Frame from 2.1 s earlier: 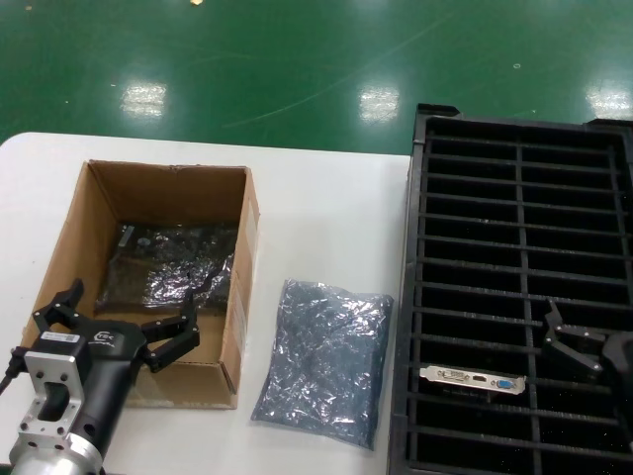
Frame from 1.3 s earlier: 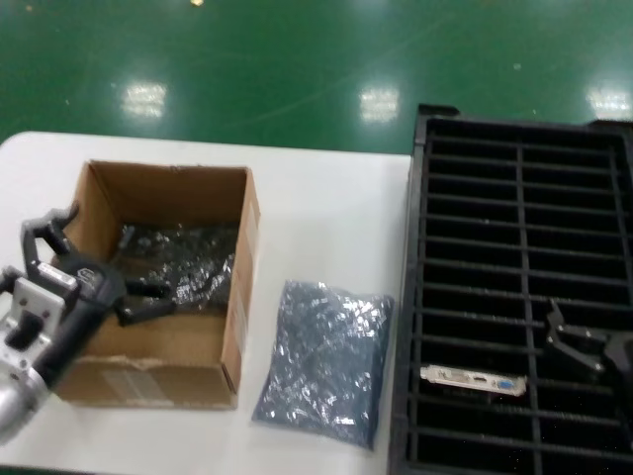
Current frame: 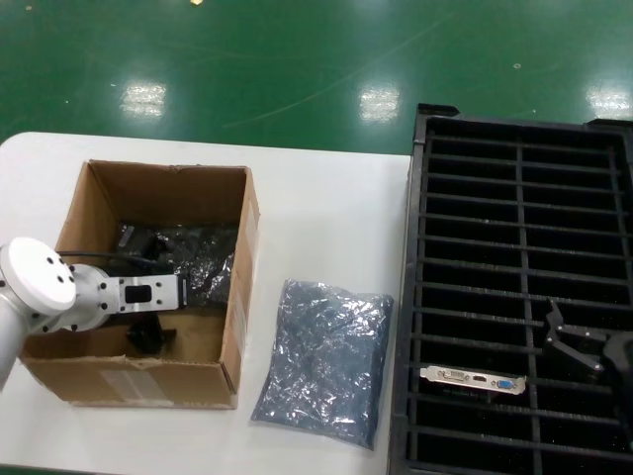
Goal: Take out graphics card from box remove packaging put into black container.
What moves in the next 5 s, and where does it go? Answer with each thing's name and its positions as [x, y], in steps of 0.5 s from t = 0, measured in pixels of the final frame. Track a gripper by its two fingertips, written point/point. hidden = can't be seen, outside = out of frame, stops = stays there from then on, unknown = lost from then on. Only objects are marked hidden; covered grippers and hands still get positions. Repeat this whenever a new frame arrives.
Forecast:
translucent antistatic bag: [170, 267] [170, 267] [172, 264] [173, 256] [177, 234] [182, 219] [187, 214] [203, 225] [235, 261] stops
graphics card: [172, 269] [172, 269] [173, 266] [174, 257] [177, 236] [181, 221] [184, 215] [202, 226] [239, 263] stops
robot's left gripper: [167, 251]/[173, 329] [167, 251]/[172, 310] [170, 259]/[172, 293] [163, 255]/[164, 266] [159, 222]/[160, 227] [144, 183]/[144, 188] [123, 142]/[125, 148] [186, 217]/[187, 223] [204, 239]/[205, 245] stops
robot's right gripper: [555, 302]/outside [555, 302]/outside [555, 302]/outside [555, 302]/outside [555, 302]/outside [555, 302]/outside [555, 302]/outside [555, 302]/outside [559, 294]/outside [491, 232]/[598, 217] [437, 239]/[523, 210]

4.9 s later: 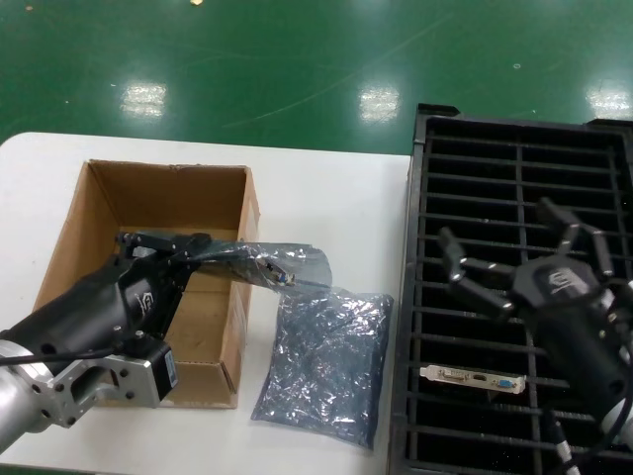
graphics card: [239, 265] [239, 265] [239, 265] [239, 265] [239, 265] [239, 265] [241, 267] [243, 266] [244, 265] [248, 267] [252, 269]
robot's right gripper: [451, 234]/[544, 208] [383, 266]/[445, 231] [331, 285]/[355, 265] [308, 293]/[314, 286] [307, 263]/[311, 259] [285, 270]/[288, 265] [274, 277]/[278, 269] [262, 275]/[274, 255] [248, 269]/[261, 250] [261, 258]/[268, 247] [271, 268]/[278, 257]

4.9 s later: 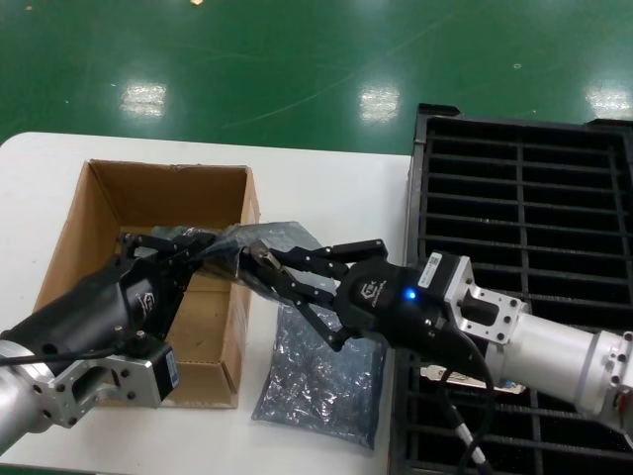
translucent antistatic bag: [238, 259] [240, 261] [241, 259] [245, 252] [248, 248] [251, 246] [254, 243] stops
graphics card: [251, 268] [253, 270] [250, 275] [258, 271] [311, 268] [374, 266] [437, 265] [483, 291] [481, 301] [469, 337] [478, 341]
robot's right gripper: [269, 268]/[276, 256] [274, 268]/[281, 257] [247, 291]/[253, 278] [248, 272]/[254, 259] [280, 265]/[287, 251] [331, 272]/[338, 257] [459, 270]/[466, 254] [504, 304]/[509, 288] [493, 302]/[498, 287] [470, 350]/[471, 334] [483, 344]/[482, 329]

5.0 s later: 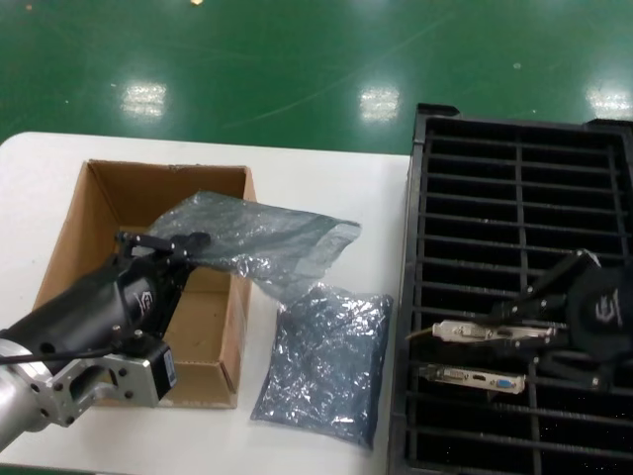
translucent antistatic bag: [255, 241] [255, 241] [255, 241] [255, 241] [255, 241] [255, 241] [255, 241] [255, 241] [254, 241] [254, 241] [291, 212]
graphics card: [478, 341] [488, 337] [500, 336] [500, 331] [505, 342] [504, 347] [500, 342] [478, 349] stops
robot's left gripper: [204, 239]/[205, 245] [204, 239]/[205, 245] [204, 239]/[205, 245] [204, 239]/[205, 245] [204, 239]/[205, 245] [204, 239]/[205, 245] [204, 239]/[205, 245] [204, 239]/[205, 245] [204, 239]/[205, 245] [204, 239]/[205, 245] [232, 226]/[235, 232]
robot's right gripper: [483, 344]/[482, 329] [495, 336]/[494, 322] [503, 333]/[503, 319] [505, 327]/[505, 314] [511, 346]/[510, 332] [512, 346]/[511, 333] [501, 339]/[500, 326] [495, 341]/[493, 321] [501, 321]/[504, 270] [552, 236]/[605, 165] [585, 237]/outside

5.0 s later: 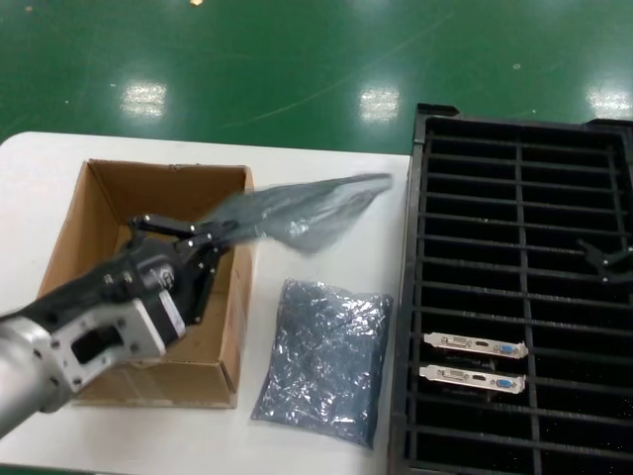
translucent antistatic bag: [291, 212] [340, 251] [350, 295] [333, 341] [316, 387] stops
robot's left gripper: [232, 226]/[235, 232] [311, 281]/[316, 283] [333, 331]/[342, 334] [266, 255]/[296, 266] [79, 36]/[156, 88] [105, 60]/[211, 129] [124, 99]/[235, 161] [123, 148]/[234, 193] [107, 211]/[215, 238] [87, 281]/[193, 291] [87, 284]/[192, 294]
robot's right gripper: [585, 237]/outside [584, 240]/outside [584, 240]/outside [584, 240]/outside [582, 240]/outside [555, 243]/outside [537, 248]/outside [533, 258]/outside [540, 276]/outside [553, 301]/outside [553, 302]/outside

